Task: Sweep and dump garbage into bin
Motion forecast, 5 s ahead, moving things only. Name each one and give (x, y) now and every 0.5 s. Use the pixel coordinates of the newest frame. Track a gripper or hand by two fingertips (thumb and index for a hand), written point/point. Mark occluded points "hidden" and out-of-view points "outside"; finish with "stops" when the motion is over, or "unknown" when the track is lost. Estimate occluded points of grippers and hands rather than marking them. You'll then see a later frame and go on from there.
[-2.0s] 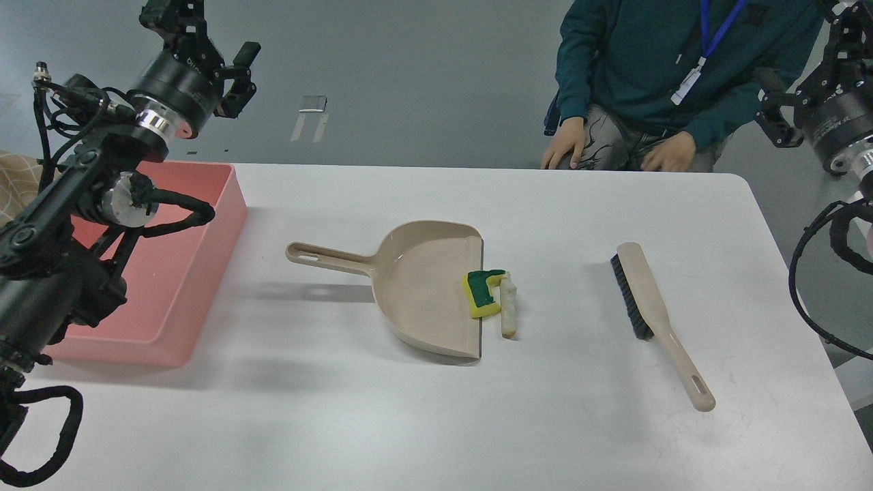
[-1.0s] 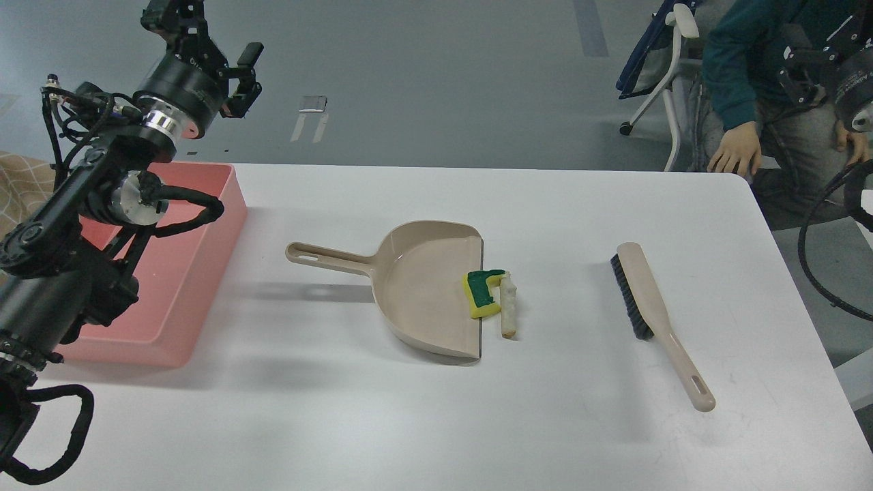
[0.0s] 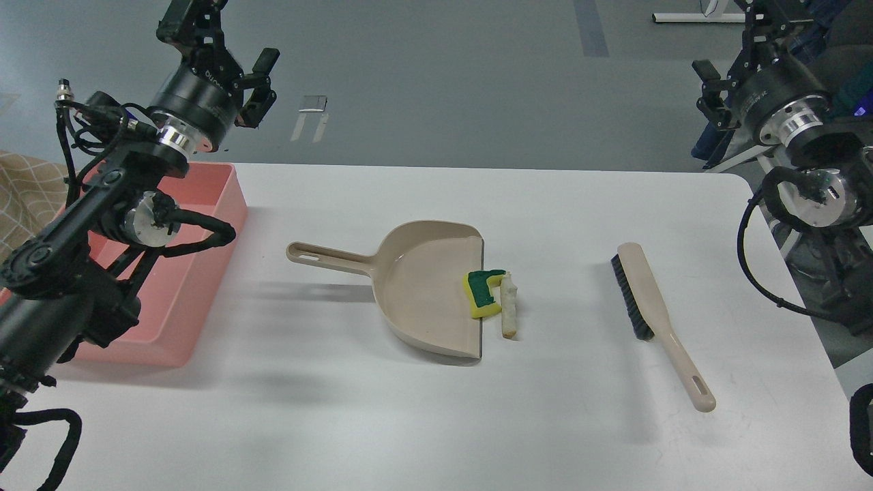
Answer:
robot's left gripper: outside/(271, 49) (236, 49)/(255, 103) (259, 156)/(251, 187) (280, 228)/(267, 254) (289, 258)/(280, 289) (289, 251)/(284, 286) (311, 244)/(304, 280) (313, 239)/(305, 273) (323, 234)/(318, 254) (324, 244)/(324, 244) (318, 244)/(318, 244)
robot's right gripper: outside/(700, 58) outside/(695, 63) (741, 6)/(701, 70) (753, 25)/(703, 82) stops

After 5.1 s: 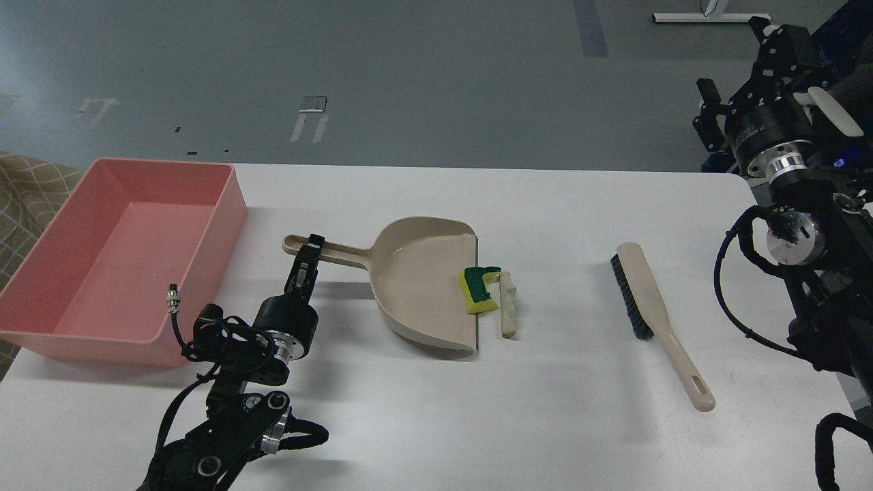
beige hand brush: (656, 318) (656, 318) (656, 318) (656, 318) (656, 318) (656, 318) (656, 318) (669, 318) (660, 295) (614, 296) (573, 309)
robot's right gripper: (758, 20)/(706, 77) (729, 50)/(716, 108) (701, 233)/(734, 265) (683, 310)/(726, 334) (646, 340)/(689, 357) (653, 354)/(689, 365) (651, 358)/(676, 365) (681, 368)/(681, 368) (669, 346)/(669, 346) (611, 348)/(611, 348) (585, 359)/(585, 359)

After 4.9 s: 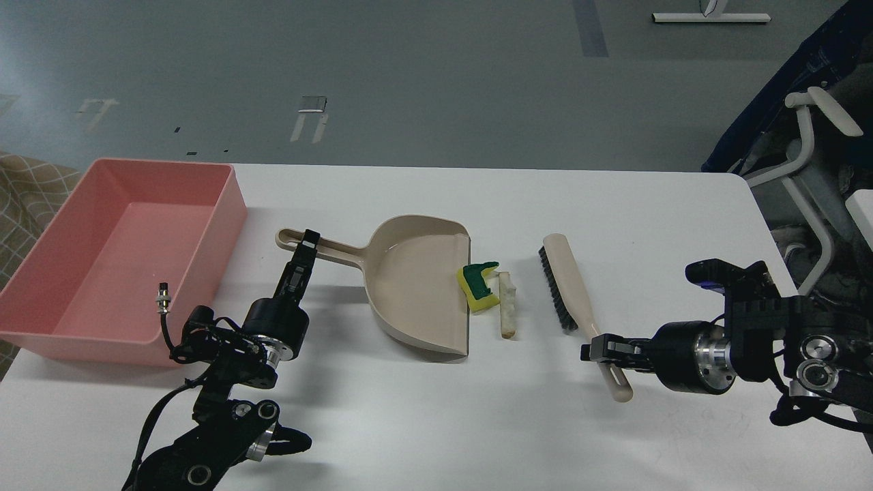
beige dustpan: (401, 278) (401, 278) (402, 278) (401, 269) (371, 230) (244, 197) (117, 164) (42, 176) (21, 199) (24, 96) (226, 106)
beige hand brush: (580, 310) (521, 303) (463, 282) (498, 247) (603, 265) (610, 269) (617, 273) (615, 276) (612, 281) (611, 284) (628, 291)
green and yellow sponge: (479, 285) (466, 286) (410, 286) (393, 274) (363, 241) (237, 208) (111, 176) (34, 190) (81, 241) (128, 329) (128, 329)
piece of bread: (507, 306) (494, 304) (436, 294) (427, 273) (396, 234) (274, 203) (152, 172) (82, 191) (135, 256) stops
robot's left gripper: (313, 239)/(313, 239) (313, 239)/(313, 239) (315, 239)/(315, 239) (309, 239)/(309, 239) (289, 208)/(289, 208) (145, 81)/(145, 81) outside outside outside outside outside
robot's right gripper: (591, 357)/(591, 357) (531, 358)/(531, 358) (448, 342)/(448, 342) (496, 286)/(496, 286) (616, 320)/(616, 320) (620, 322)/(620, 322) (617, 326)/(617, 326) (612, 326)/(612, 326) (609, 332)/(609, 332) (608, 334)/(608, 334) (622, 338)/(622, 338)

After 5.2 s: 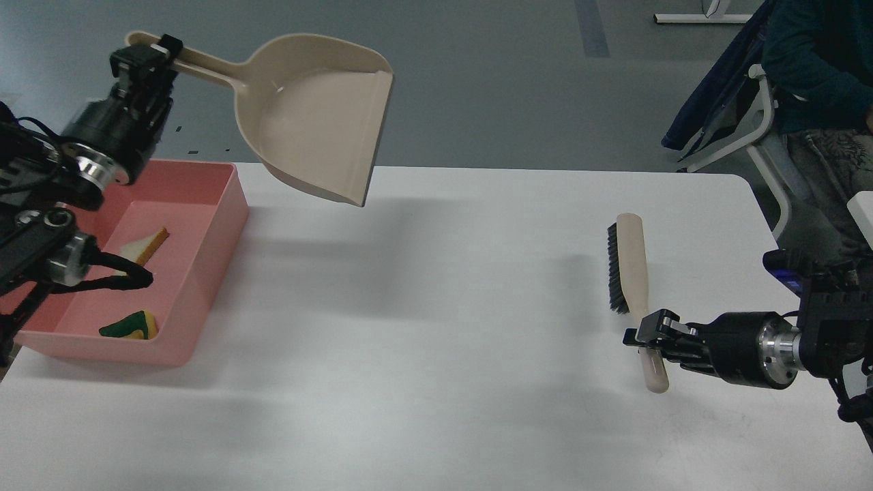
beige dustpan: (296, 109) (379, 216) (404, 257) (405, 266) (403, 270) stops
beige hand brush: (634, 293) (642, 299) (640, 300) (639, 300) (638, 300) (638, 300) (639, 306) (642, 318) (645, 322) (648, 323) (652, 324)
human hand on the left: outside outside outside outside outside outside outside outside outside (850, 184)/(843, 200) (817, 213)/(805, 225)
robot's left gripper: (161, 41)/(161, 41) (286, 171)/(286, 171) (316, 206)/(316, 206) (318, 214)/(318, 214) (319, 206)/(311, 232) (317, 212)/(306, 244) (309, 251)/(295, 280) (292, 244)/(278, 272) (280, 236)/(266, 263) (261, 223)/(246, 250) (260, 221)/(246, 248)
robot's right gripper: (630, 343)/(630, 343) (639, 350)/(639, 350) (636, 351)/(636, 351) (635, 350)/(635, 350) (635, 350)/(635, 350) (635, 350)/(635, 350) (635, 356)/(635, 356) (639, 365)/(639, 365) (630, 361)/(656, 379) (630, 357)/(673, 386) (642, 366)/(659, 378)

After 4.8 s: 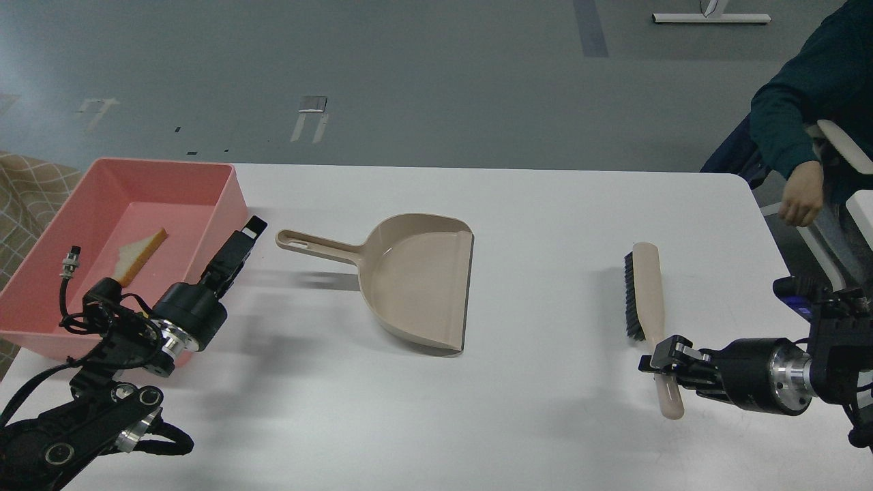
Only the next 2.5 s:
human hand on the left: (817, 213)/(805, 225) outside (762, 177)/(754, 188) (739, 154)/(728, 163) (712, 128)/(700, 139) (693, 108)/(679, 120)
robot's left gripper: (260, 222)/(246, 249) (256, 215)/(242, 242) (249, 204)/(236, 231) (232, 179)/(223, 208) (138, 73)/(155, 118) outside/(114, 6)
robot's right gripper: (634, 358)/(670, 383) (652, 375)/(652, 375) (645, 370)/(668, 385) (651, 361)/(694, 390) (698, 252)/(740, 287) outside/(781, 46)

